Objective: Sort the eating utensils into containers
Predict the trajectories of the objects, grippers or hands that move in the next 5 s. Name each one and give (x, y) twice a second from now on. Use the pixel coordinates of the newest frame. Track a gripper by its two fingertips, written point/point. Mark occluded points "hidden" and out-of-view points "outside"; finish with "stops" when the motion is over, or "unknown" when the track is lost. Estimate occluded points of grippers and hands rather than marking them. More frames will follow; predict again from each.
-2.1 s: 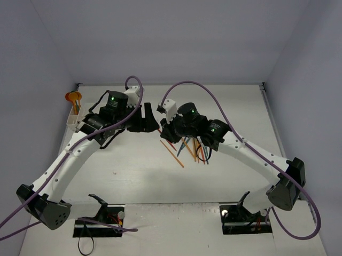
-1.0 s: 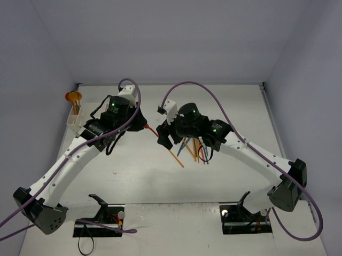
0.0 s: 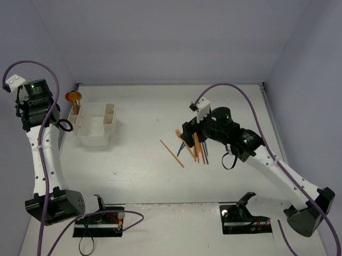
orange plastic fork: (185, 144) (185, 144) (185, 144) (185, 144) (185, 144) (185, 144) (180, 143) (162, 133) (157, 132) (154, 133) (138, 127)
robot's left gripper: (36, 114)/(38, 112) (41, 110)/(42, 109) (52, 123)/(56, 119) (41, 122)/(57, 108) (91, 114)/(110, 109) (110, 122)/(127, 120) (115, 123)/(132, 122) (129, 119)/(146, 120) (136, 118)/(145, 118) (145, 117)/(147, 117) (130, 115)/(132, 114)
robot's right gripper: (181, 136)/(195, 124) (182, 136)/(197, 124) (182, 136)/(197, 125) (186, 133)/(201, 126) (188, 144)/(194, 142) (185, 148)/(190, 146) (180, 147)/(181, 146) (161, 133)/(163, 132) (158, 137)/(160, 135) (158, 137)/(159, 135) (156, 139)/(166, 127)

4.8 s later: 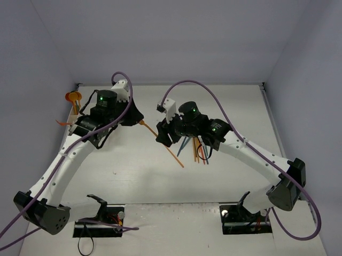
orange plastic fork: (152, 131) (111, 120) hidden hidden hidden hidden hidden (66, 123) stops
teal plastic fork: (204, 143) (204, 143) (204, 143) (204, 143) (204, 143) (204, 143) (204, 143) (204, 142) (201, 136) (186, 130) (172, 131)
robot's left gripper: (141, 116)/(143, 116) (93, 111)/(95, 111) (43, 111)/(44, 109) (43, 107)/(44, 106) (49, 113)/(51, 111) (43, 118)/(55, 108) (77, 106)/(96, 99) (98, 119)/(116, 117) (104, 122)/(122, 120) (121, 117)/(137, 118) (143, 115)/(157, 117)
robot's right gripper: (156, 139)/(162, 131) (166, 135)/(179, 125) (183, 135)/(197, 126) (186, 137)/(201, 128) (187, 138)/(202, 129) (193, 133)/(209, 127) (209, 135)/(217, 135) (204, 139)/(209, 139) (203, 137)/(206, 137) (197, 130)/(198, 129) (167, 127)/(168, 126)

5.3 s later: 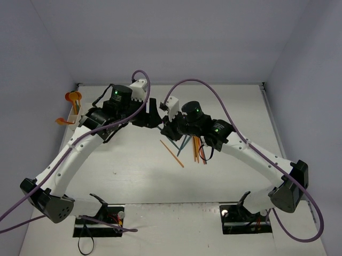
teal plastic fork: (164, 134) (154, 130) (144, 126) hidden hidden hidden hidden (66, 122) stops
teal plastic fork: (191, 137) (191, 137) (191, 137) (191, 137) (191, 137) (191, 137) (191, 137) (191, 137) (191, 136) (189, 133) (183, 127)
robot's left gripper: (148, 118)/(161, 120) (152, 118)/(154, 119) (141, 117)/(143, 117) (64, 108)/(66, 107) (42, 108)/(43, 107) (48, 113)/(50, 111) (43, 114)/(56, 104) (74, 111)/(92, 104) (97, 123)/(114, 120) (103, 126)/(120, 124) (104, 126)/(121, 125)
robot's right gripper: (161, 132)/(163, 130) (161, 133)/(162, 131) (158, 137)/(168, 125) (173, 136)/(188, 125) (182, 136)/(198, 127) (183, 136)/(199, 127) (184, 134)/(200, 128) (186, 140)/(192, 140) (185, 139)/(189, 141) (188, 139)/(190, 140) (186, 132)/(187, 133)

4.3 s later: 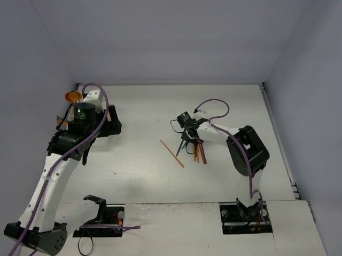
teal plastic fork: (191, 135) (186, 129) (178, 124) (156, 126) (147, 129) (146, 129) (120, 122) (90, 115) hidden hidden hidden
robot's left gripper: (102, 126)/(120, 124) (103, 126)/(121, 124) (106, 126)/(123, 124) (122, 119)/(137, 119) (130, 115)/(140, 115) (138, 115)/(140, 115) (124, 111)/(126, 111) (61, 111)/(63, 109) (44, 109)/(46, 107) (49, 115)/(50, 112) (44, 120)/(52, 108)
robot's right gripper: (187, 139)/(190, 140) (188, 138)/(190, 138) (180, 129)/(181, 129) (155, 126)/(156, 125) (150, 132)/(151, 131) (149, 133)/(150, 132) (149, 139)/(160, 125) (173, 134)/(189, 123) (175, 137)/(190, 126) (174, 139)/(189, 128) (174, 139)/(190, 128)

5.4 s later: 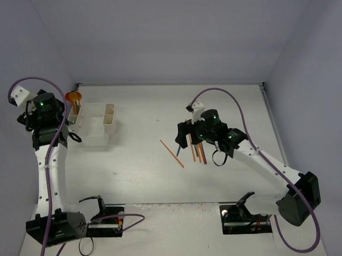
orange chopstick: (172, 154) (172, 154) (169, 151) (150, 134) (145, 128) (146, 125) (147, 125) (145, 123) (116, 100) hidden hidden
robot's left gripper: (41, 120)/(53, 104) (92, 120)/(110, 113) (102, 126)/(120, 121) (119, 130)/(135, 126) (134, 123)/(146, 119) (141, 115)/(143, 115) (141, 116)/(148, 113) (142, 115)/(144, 114) (113, 90)/(116, 90) (108, 84)/(110, 84) (105, 87)/(108, 86)
robot's right gripper: (176, 140)/(191, 132) (174, 165)/(184, 159) (175, 162)/(176, 161) (156, 147)/(157, 146) (149, 136)/(151, 135) (151, 137)/(152, 136) (151, 136)/(152, 135) (147, 140)/(158, 133) (165, 133)/(180, 126) (171, 134)/(187, 127) (172, 134)/(188, 128)

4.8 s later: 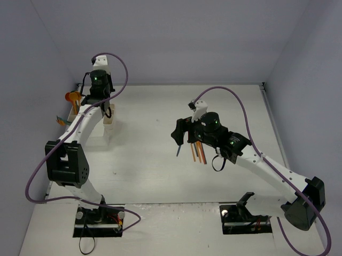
orange chopstick: (191, 145) (191, 145) (191, 145) (191, 145) (188, 144) (179, 139) (166, 130) (161, 123) (157, 117) (123, 99) (112, 97)
robot's left gripper: (104, 82)/(106, 82) (103, 94)/(111, 93) (92, 95)/(109, 92) (103, 116)/(121, 114) (107, 119)/(124, 116) (129, 119)/(145, 118) (150, 115)/(165, 113) (161, 116)/(163, 116) (158, 111)/(160, 111) (112, 84)/(114, 84) (108, 83)/(111, 83)
robot's right gripper: (172, 134)/(188, 128) (177, 131)/(194, 127) (187, 139)/(197, 138) (190, 149)/(195, 149) (188, 150)/(189, 150) (179, 145)/(181, 144) (165, 134)/(167, 133) (162, 133)/(163, 132) (157, 134)/(169, 128) (173, 130)/(187, 125) (177, 134)/(192, 129)

